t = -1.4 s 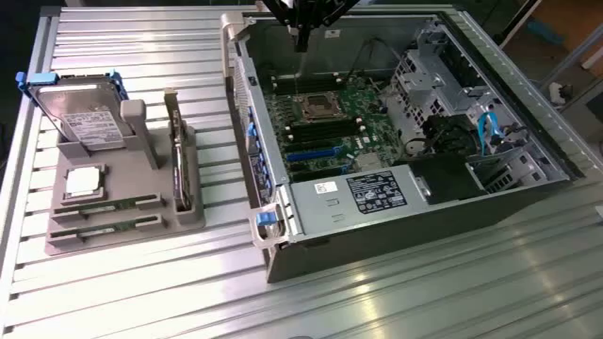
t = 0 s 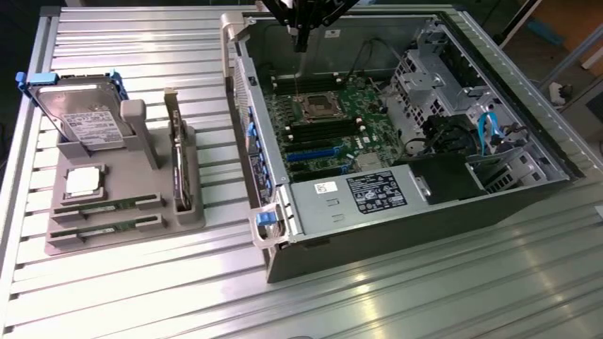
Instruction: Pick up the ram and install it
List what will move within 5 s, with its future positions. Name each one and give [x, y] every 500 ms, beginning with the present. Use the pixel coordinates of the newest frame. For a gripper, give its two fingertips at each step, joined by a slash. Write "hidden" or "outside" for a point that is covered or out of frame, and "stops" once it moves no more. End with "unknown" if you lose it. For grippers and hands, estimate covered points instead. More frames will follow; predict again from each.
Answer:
gripper: [300, 47]/[299, 47] [295, 48]/[294, 48] [287, 49]/[285, 49] [278, 49]/[277, 49] [269, 50]/[268, 50] [261, 50]/[260, 50] [251, 51]/[249, 51] [241, 52]/[240, 52] [231, 52]/[230, 52] [221, 53]/[220, 53] [208, 54]/[207, 54]

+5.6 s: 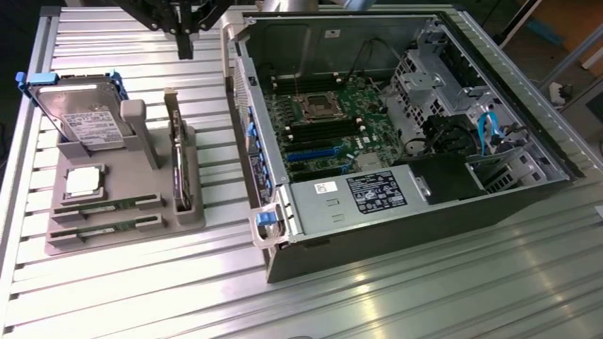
gripper: [190, 55]/[189, 55] [176, 55]/[175, 55] [161, 56]/[160, 56] [147, 57]/[145, 57] [133, 58]/[132, 58] [120, 59]/[118, 59] [107, 60]/[106, 60] [99, 61]/[98, 61] stops

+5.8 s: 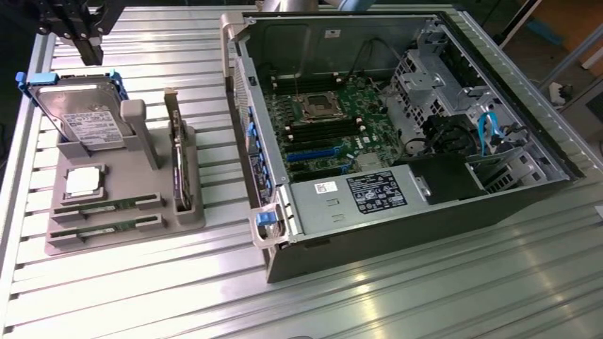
gripper: [98, 61]/[97, 61] [98, 61]/[97, 61] [98, 61]/[97, 61] [98, 61]/[97, 61] [98, 61]/[97, 61] [98, 62]/[97, 62] [98, 65]/[97, 65] [98, 68]/[96, 69] [97, 72]/[96, 72] [97, 76]/[96, 76] [97, 80]/[95, 80]

